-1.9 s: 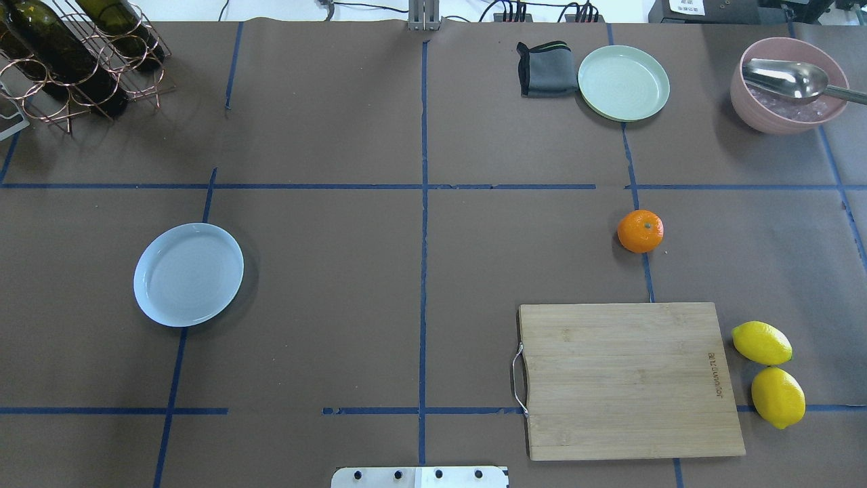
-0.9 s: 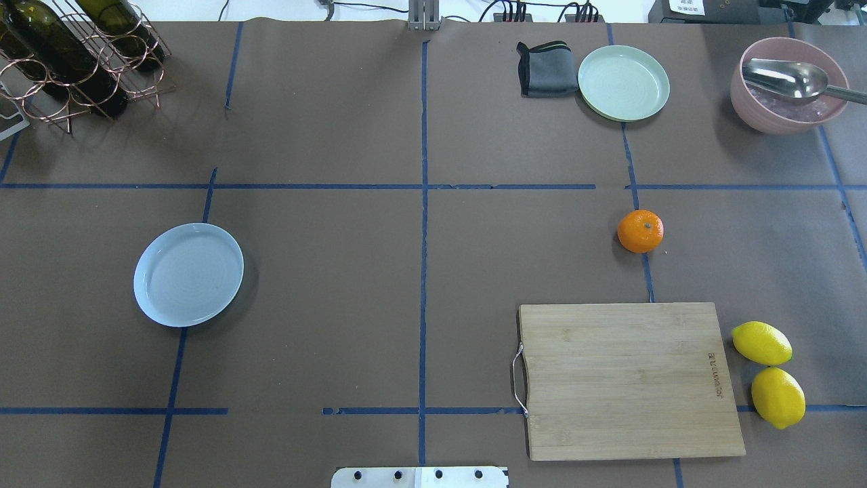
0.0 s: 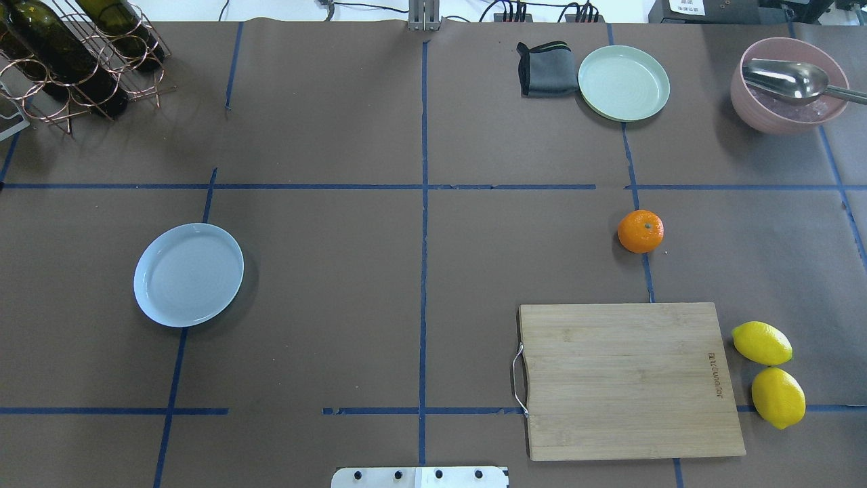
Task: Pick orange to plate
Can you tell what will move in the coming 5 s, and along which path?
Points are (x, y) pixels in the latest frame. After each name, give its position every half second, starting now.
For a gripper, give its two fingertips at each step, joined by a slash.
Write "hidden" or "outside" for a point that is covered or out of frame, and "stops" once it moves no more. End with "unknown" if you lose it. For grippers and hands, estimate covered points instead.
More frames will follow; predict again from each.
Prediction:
light blue plate: (188, 275) (188, 275) (188, 275) (188, 275) (207, 267) (259, 243) (360, 215) (408, 205) (417, 210) stops
robot's left gripper: outside/(1, 187) (52, 248)/(95, 254) (117, 281)/(150, 278) (142, 276)/(165, 273) (160, 269)/(161, 269) (207, 240)/(208, 240) (321, 205)/(323, 204) (373, 221)/(375, 220) (358, 223)/(385, 217) (268, 179)/(317, 184) (87, 120)/(132, 143)

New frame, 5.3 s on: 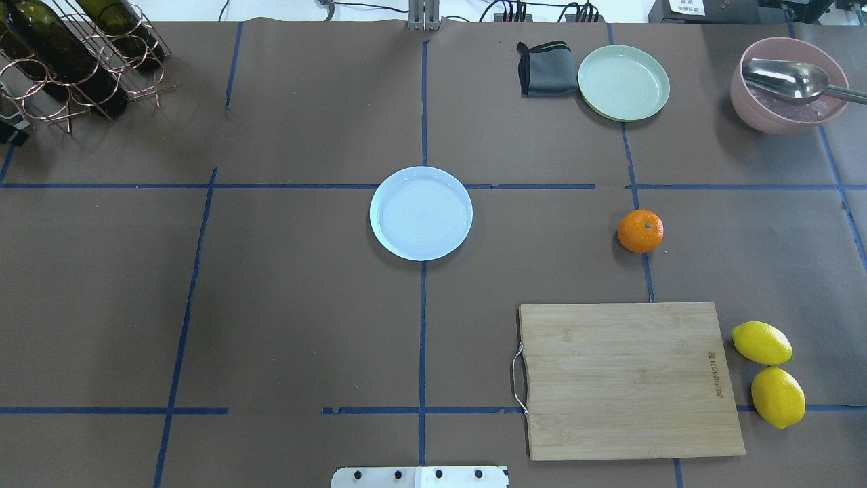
orange: (641, 232) (641, 232) (641, 232) (641, 232) (641, 232) (641, 232) (641, 232) (640, 232) (635, 231) (546, 208) (454, 203)
robot's left gripper: outside/(22, 142) outside outside outside stops
robot's right gripper: outside outside outside (817, 176)/(866, 167) (683, 190)/(732, 181) (631, 223)/(678, 213) (623, 239)/(669, 227) (620, 245)/(665, 233) (608, 237)/(644, 227) (529, 215)/(568, 210) (427, 208)/(466, 207)

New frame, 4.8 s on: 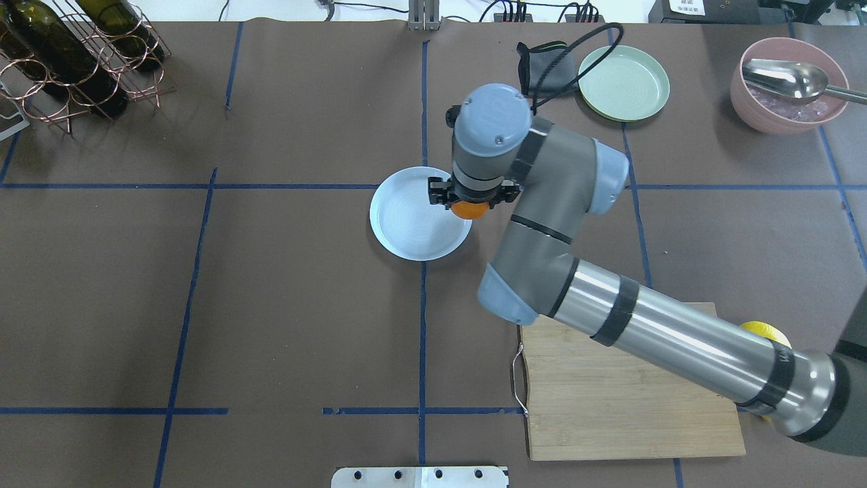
orange: (470, 199) (429, 210) (427, 209) stops
robot's right gripper: (450, 205)/(489, 204) (413, 216)/(451, 215) (413, 214)/(451, 213) (405, 211)/(445, 212) (399, 210)/(446, 211) (423, 178)/(473, 177) (581, 139)/(631, 126) (778, 129)/(823, 108) outside outside outside

